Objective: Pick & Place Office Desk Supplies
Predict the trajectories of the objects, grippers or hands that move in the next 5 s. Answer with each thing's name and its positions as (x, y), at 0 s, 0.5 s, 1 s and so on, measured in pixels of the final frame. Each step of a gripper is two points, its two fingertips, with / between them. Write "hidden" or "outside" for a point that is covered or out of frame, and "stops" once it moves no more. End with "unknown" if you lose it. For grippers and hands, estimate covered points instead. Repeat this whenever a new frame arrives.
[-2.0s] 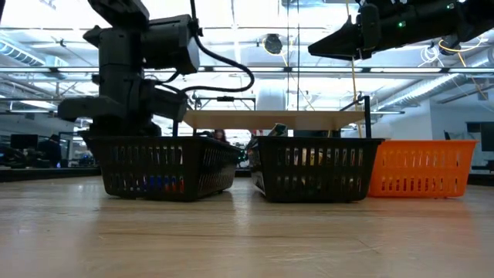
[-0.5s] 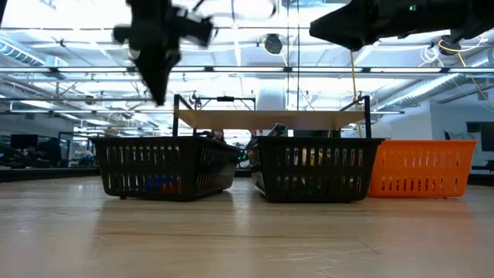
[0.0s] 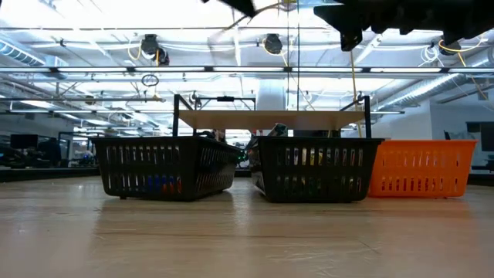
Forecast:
yellow cable: (247, 21) (267, 21) (292, 24) (298, 27) (316, 24) (341, 40) (349, 88) (354, 117) hidden hidden hidden
robot's left gripper: (251, 18)/(251, 18) (279, 1)/(279, 1) (295, 23)/(295, 23) (299, 13)/(299, 13) (297, 11)/(298, 9) (291, 14)/(298, 4) (277, 27)/(287, 20) (277, 27)/(287, 20) (278, 26)/(287, 19) (241, 29)/(244, 18) outside
robot's right gripper: outside/(315, 10) outside/(315, 12) outside/(315, 11) (316, 19)/(315, 21) (317, 23)/(317, 23) (328, 24)/(328, 24) (349, 53)/(349, 53) (363, 86)/(363, 89) (355, 62)/(352, 81) (383, 22)/(373, 42) (390, 35)/(383, 51)

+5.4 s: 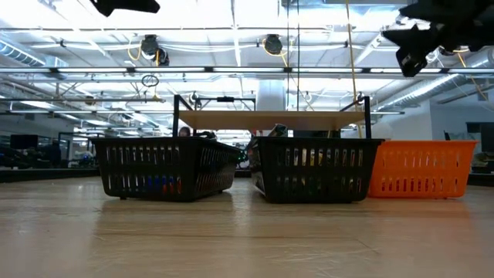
orange plastic basket: (415, 168) (415, 168) (415, 168) (415, 168) (415, 168) (415, 168) (406, 168) (403, 157) (402, 145) (401, 132) (412, 162)
robot's left gripper: (160, 7)/outside (169, 8)/outside (169, 11)/outside (170, 14)/outside (173, 19)/outside stops
robot's right gripper: (394, 18)/(381, 36) (414, 84)/(399, 102) (452, 87)/(431, 102) (449, 133)/(433, 139) (455, 141)/(439, 146) (458, 142)/(447, 146) (449, 152)/(449, 152) (448, 116)/(448, 116) (435, 80)/(435, 80) (435, 79)/(435, 79) (457, 136)/(457, 136)

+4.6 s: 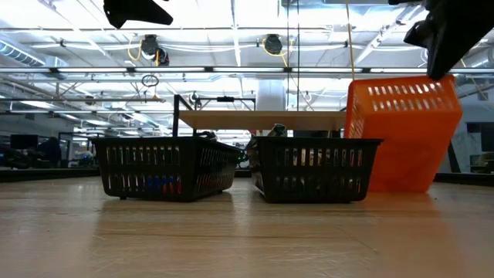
orange plastic basket: (400, 132) (415, 169) (416, 169) (416, 169) (416, 169) (414, 169) (411, 158) (409, 134) (370, 73) (342, 54) (337, 74)
robot's right gripper: (433, 79)/(433, 79) (460, 143)/(460, 143) (467, 149)/(458, 152) (461, 147)/(439, 154) (457, 152)/(438, 159) (454, 171)/(443, 174) (452, 165)/(452, 165) (439, 124)/(439, 124) (392, 65)/(392, 65) (359, 49)/(359, 49) (348, 70)/(348, 70)

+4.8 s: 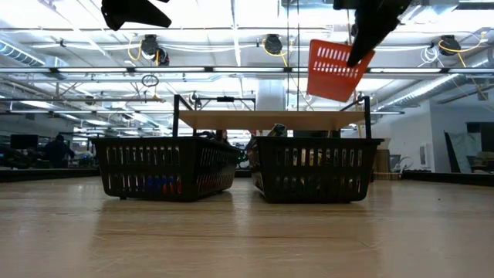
orange plastic basket: (338, 70) (336, 80) (333, 89) (330, 94) (328, 96) (325, 95) stops
robot's right gripper: (351, 65)/(351, 65) (353, 81)/(353, 81) (344, 79)/(344, 79) (347, 93)/(347, 93) (346, 94)/(346, 94) (341, 93)/(341, 93) (340, 93)/(340, 93) (341, 93)/(339, 93) (342, 93)/(338, 93) (341, 93)/(335, 92) (341, 88)/(335, 87)

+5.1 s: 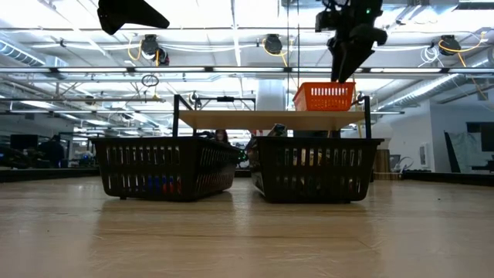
black plastic basket: (313, 168) (313, 168) (313, 168) (313, 168) (313, 168) (313, 168) (315, 166) (316, 164) (297, 130) (277, 95) (257, 60)
robot's right gripper: (341, 83)/(334, 82) (329, 32)/(324, 39) outside (377, 56)/(345, 74) (360, 94)/(336, 104) (387, 134)/(357, 140) (374, 159)/(351, 160) (355, 156)/(354, 156) (322, 46)/(322, 46) (296, 53)/(296, 53) (274, 48)/(274, 48)

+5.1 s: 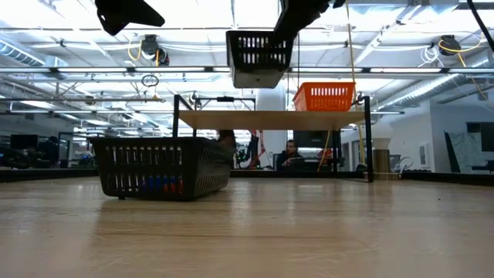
black plastic basket: (259, 59) (270, 70) (269, 77) (269, 82) (269, 85) (268, 87) (266, 91) (264, 94) (265, 95) (269, 98) (271, 100)
robot's left gripper: (165, 21)/outside (164, 23)/outside (164, 25)/outside (166, 42)/(165, 12) (167, 41)/(167, 9) (167, 41)/(167, 9) stops
robot's right gripper: (274, 46)/(274, 46) (281, 56)/(281, 56) (280, 67)/(280, 67) (278, 70)/(278, 70) (279, 72)/(279, 72) (276, 70)/(276, 70) (277, 78)/(277, 78) (274, 84)/(274, 84) (274, 83)/(274, 83) (277, 86)/(277, 86) (279, 87)/(279, 87)

